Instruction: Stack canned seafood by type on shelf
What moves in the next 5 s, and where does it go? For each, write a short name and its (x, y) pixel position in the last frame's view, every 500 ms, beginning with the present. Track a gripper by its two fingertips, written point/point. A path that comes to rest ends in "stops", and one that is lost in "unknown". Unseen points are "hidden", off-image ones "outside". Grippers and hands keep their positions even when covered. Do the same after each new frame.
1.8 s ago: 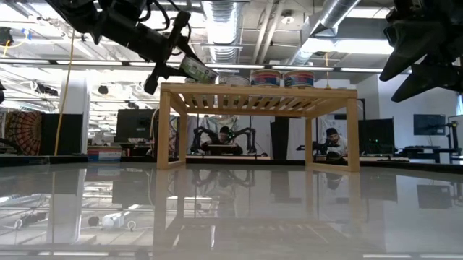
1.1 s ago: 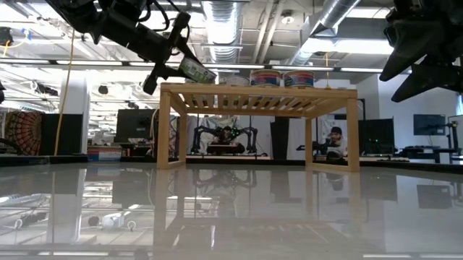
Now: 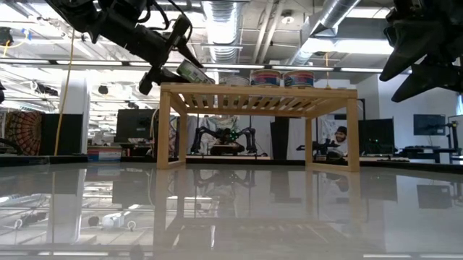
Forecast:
robot's left gripper: (193, 82)/(203, 67) (190, 81)/(201, 68) (179, 81)/(190, 69) (179, 83)/(191, 70) (180, 68)/(189, 54) (158, 66)/(168, 53) (133, 89)/(143, 79) (99, 87)/(108, 76) outside outside outside
robot's right gripper: (382, 80)/(394, 101) (382, 80)/(394, 101) (378, 82)/(391, 101) (374, 81)/(387, 101) (373, 80)/(386, 100) (374, 81)/(386, 101) (373, 81)/(387, 101) (373, 81)/(387, 101) (375, 84)/(388, 103) (378, 89)/(391, 106) (380, 90)/(392, 106)

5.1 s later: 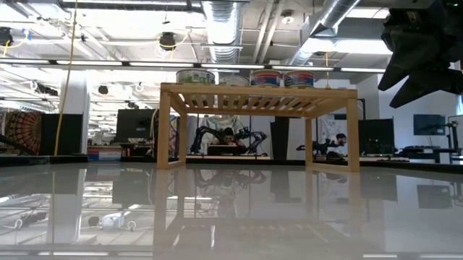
green tuna can: hidden (4, 164) (154, 165) (195, 165) (195, 165) (195, 165) (194, 165) (191, 165) (187, 165) (187, 164) (188, 157)
robot's left gripper: outside outside (118, 99)/(126, 93) (135, 79)/(150, 61) (129, 124)/(145, 108) (136, 124)/(151, 109) (136, 124)/(151, 110) (136, 124)/(151, 109) (137, 136)/(153, 121) (137, 142)/(154, 126) (154, 156)/(172, 138)
robot's right gripper: (380, 89)/(392, 106) (380, 90)/(391, 106) (380, 89)/(392, 106) (364, 71)/(376, 94) (322, 98)/(335, 114) (242, 108)/(259, 127) (227, 120)/(244, 139) (214, 150)/(228, 163) (218, 153)/(222, 157) (219, 154)/(223, 158) (224, 158)/(225, 159)

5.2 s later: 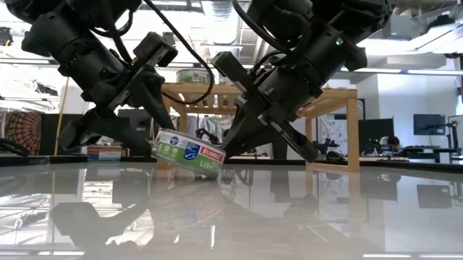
green tuna can: (189, 154) (190, 153) (192, 154) (195, 155) (197, 156) (198, 161) (209, 163) (234, 165) (232, 169) stops
robot's left gripper: (155, 154)/(173, 136) (152, 156)/(171, 137) (164, 145)/(182, 124) (169, 143)/(187, 122) (159, 148)/(179, 128) (123, 155)/(148, 132) (166, 167)/(186, 140) (168, 167)/(186, 141) (180, 161)/(196, 135) (185, 167)/(203, 141) (193, 170)/(212, 144)
robot's right gripper: (224, 158)/(225, 160) (225, 160)/(226, 160) (227, 162)/(228, 163) (226, 154)/(227, 155) (228, 155)/(229, 156) (229, 155)/(230, 156) (230, 157)/(232, 158) (252, 137)/(253, 138) (253, 125)/(259, 131) (282, 130)/(304, 149) (271, 122)/(294, 141)

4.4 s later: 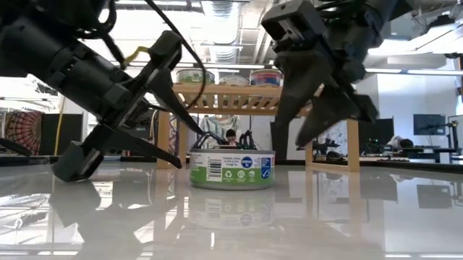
robot's left gripper: (183, 166)/(200, 140) (193, 170)/(212, 143) (182, 150)/(199, 128) (155, 120)/(173, 93) (164, 105)/(180, 77) (159, 112)/(175, 85) (158, 114)/(175, 87) (159, 114)/(175, 87) (167, 121)/(184, 97) (159, 115)/(175, 92) (165, 114)/(180, 92)
robot's right gripper: (280, 126)/(299, 143) (272, 122)/(296, 142) (265, 126)/(278, 138) (271, 123)/(272, 133) (241, 129)/(236, 133) (228, 155)/(225, 158) (228, 157)/(228, 157) (250, 148)/(250, 148) (263, 137)/(264, 138) (266, 135)/(267, 136) (314, 104)/(325, 111)

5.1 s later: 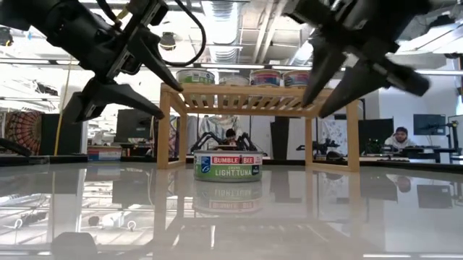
robot's left gripper: (166, 113)/(181, 92) (168, 112)/(183, 91) (169, 112)/(184, 91) (169, 112)/(184, 91) (169, 112)/(183, 91) (169, 112)/(184, 91) (169, 114)/(184, 93) (175, 151)/(193, 127) (179, 149)/(196, 126) (176, 152)/(196, 127) (174, 156)/(201, 121)
robot's right gripper: (306, 106)/(322, 116) (266, 132)/(292, 146) (252, 127)/(270, 138) (252, 142)/(266, 158) (255, 142)/(268, 158) (260, 152)/(266, 159) (260, 152)/(266, 159) (260, 152)/(265, 159) (260, 153)/(265, 159) (261, 153)/(266, 160) (264, 157)/(268, 161)

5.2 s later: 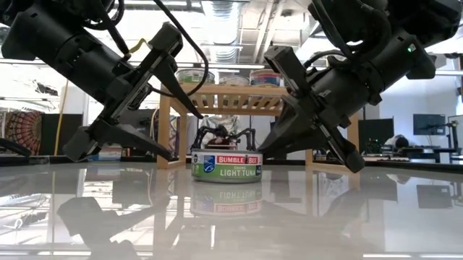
green tuna can: (226, 166) (226, 166) (224, 167) (224, 167) (224, 167) (224, 167) (224, 167) (216, 167) (207, 167) (208, 165) (213, 157)
robot's left gripper: (174, 156)/(201, 120) (182, 147)/(207, 110) (178, 151)/(205, 115) (178, 151)/(206, 116) (179, 150)/(206, 115) (179, 151)/(206, 116) (181, 151)/(208, 117) (185, 149)/(211, 116) (183, 152)/(210, 118) stops
robot's right gripper: (265, 158)/(267, 160) (267, 161)/(268, 162) (276, 171)/(277, 172) (274, 164)/(276, 167) (261, 130)/(273, 145) (249, 140)/(267, 161) (252, 144)/(261, 155) (242, 147)/(252, 158) (239, 156)/(249, 167) (243, 158)/(247, 163) (246, 162)/(247, 164)

